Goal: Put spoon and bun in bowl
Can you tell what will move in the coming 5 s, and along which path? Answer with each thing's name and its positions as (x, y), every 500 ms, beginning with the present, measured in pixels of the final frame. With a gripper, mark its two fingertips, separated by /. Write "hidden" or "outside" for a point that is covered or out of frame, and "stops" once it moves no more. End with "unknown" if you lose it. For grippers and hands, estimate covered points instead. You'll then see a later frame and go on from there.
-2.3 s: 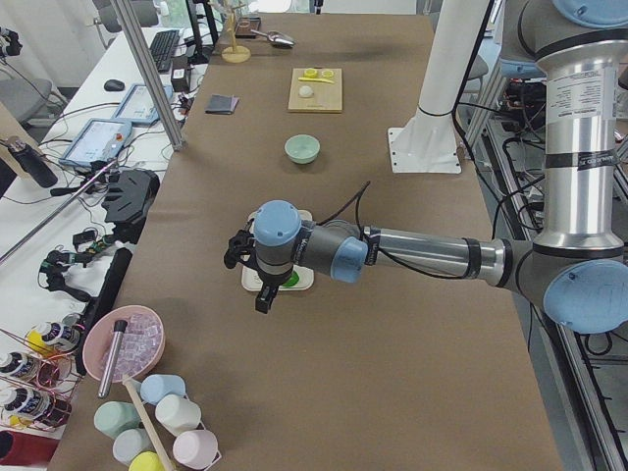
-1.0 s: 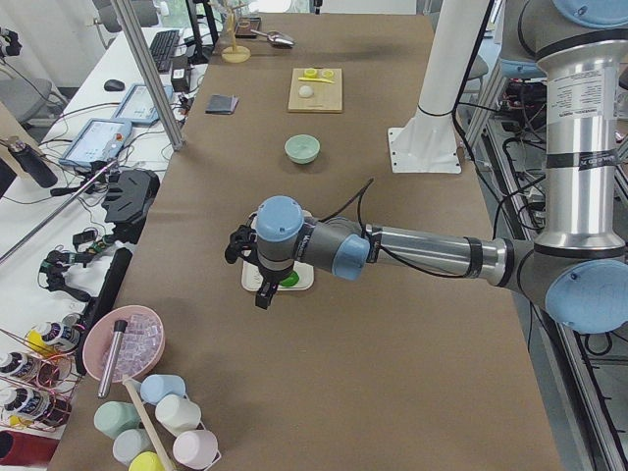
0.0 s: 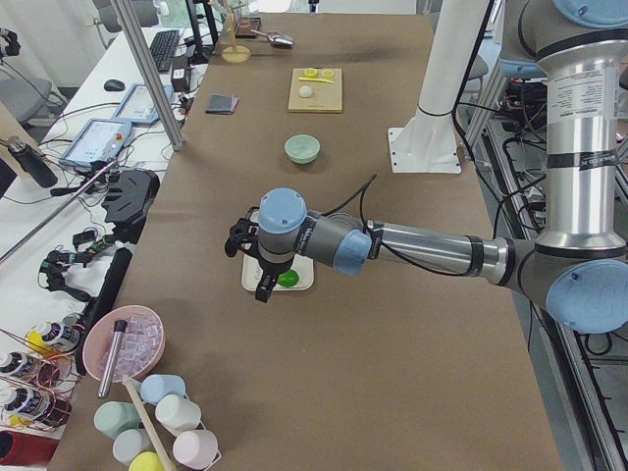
white spoon: hidden hidden hidden (283, 235) (283, 235) (283, 235) (282, 216) (282, 182) (290, 151) stops
robot's left gripper: (265, 294)/(279, 263) (260, 268)/(272, 240) (263, 241)/(270, 217) (267, 232)/(273, 214) (275, 236)/(279, 225) (278, 238)/(281, 229) (279, 228)/(279, 227) (279, 186)/(280, 185) (290, 149)/(290, 148) (290, 145)/(291, 143) (287, 149)/(292, 133)
robot's right gripper: (315, 10)/(313, 3) (313, 13)/(311, 7) (308, 26)/(306, 20) (301, 38)/(300, 33) (299, 46)/(298, 39) (299, 47)/(299, 40) (300, 48)/(299, 42) (300, 58)/(300, 51) (304, 71)/(303, 63) (304, 79)/(303, 70) (305, 86)/(303, 76)

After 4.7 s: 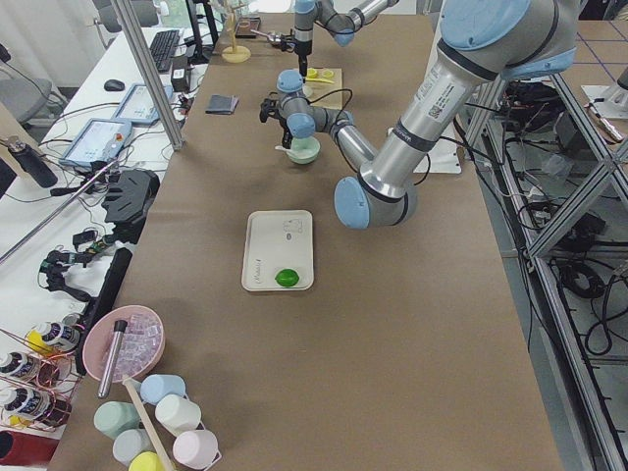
white round bun: (306, 91) (306, 91) (306, 91) (306, 94) (303, 111) (300, 129) (300, 139) (304, 143) (307, 147) stops
robot's left gripper: (289, 148)/(292, 139) (287, 148)/(292, 130) (285, 148)/(291, 130) (275, 146)/(281, 127) (258, 168)/(266, 145) (252, 196)/(263, 171) (253, 200)/(264, 175) (253, 202)/(263, 177) (245, 218)/(258, 192) (232, 259)/(249, 231) (248, 304)/(267, 273)
robot's right gripper: (304, 82)/(303, 73) (305, 90)/(304, 80) (306, 92)/(305, 87) (303, 91)/(302, 89) (297, 103)/(297, 102) (295, 127)/(295, 126) (298, 140)/(298, 139) (298, 129)/(300, 121) (295, 74)/(296, 66) (295, 41)/(294, 33) (300, 23)/(297, 16)

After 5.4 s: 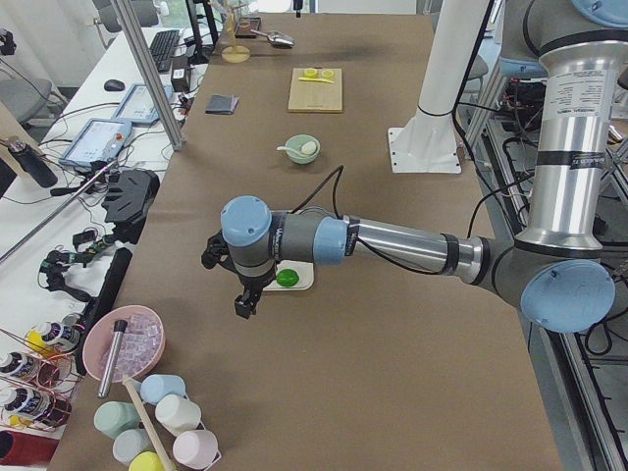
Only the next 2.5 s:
robot's left gripper: (252, 310)/(271, 279) (257, 314)/(275, 282) (254, 313)/(273, 281) (255, 321)/(273, 289) (256, 325)/(274, 293) (258, 326)/(276, 295)

